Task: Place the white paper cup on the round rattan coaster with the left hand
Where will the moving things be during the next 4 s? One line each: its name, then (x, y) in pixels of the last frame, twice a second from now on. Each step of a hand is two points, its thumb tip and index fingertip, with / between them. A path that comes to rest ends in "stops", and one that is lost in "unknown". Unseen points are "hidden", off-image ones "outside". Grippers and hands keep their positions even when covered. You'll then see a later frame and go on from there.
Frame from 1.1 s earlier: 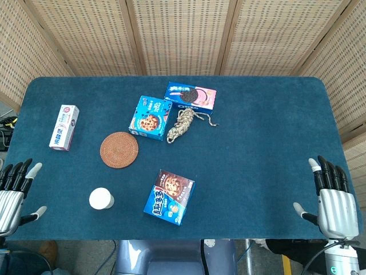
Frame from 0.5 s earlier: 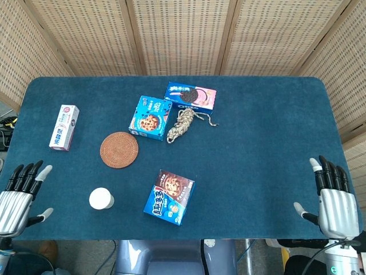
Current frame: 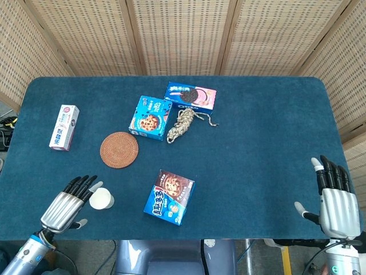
white paper cup: (101, 199) (101, 199) (101, 198) (99, 181) (98, 152) (110, 145) (115, 144) stops
left robot hand: (86, 221)/(101, 183) (98, 213)/(117, 178) (101, 208)/(113, 181) (99, 190)/(108, 164) (98, 160)/(106, 135) (110, 152)/(116, 128) (115, 151)/(120, 127) (112, 154)/(119, 121) (108, 155)/(117, 120)

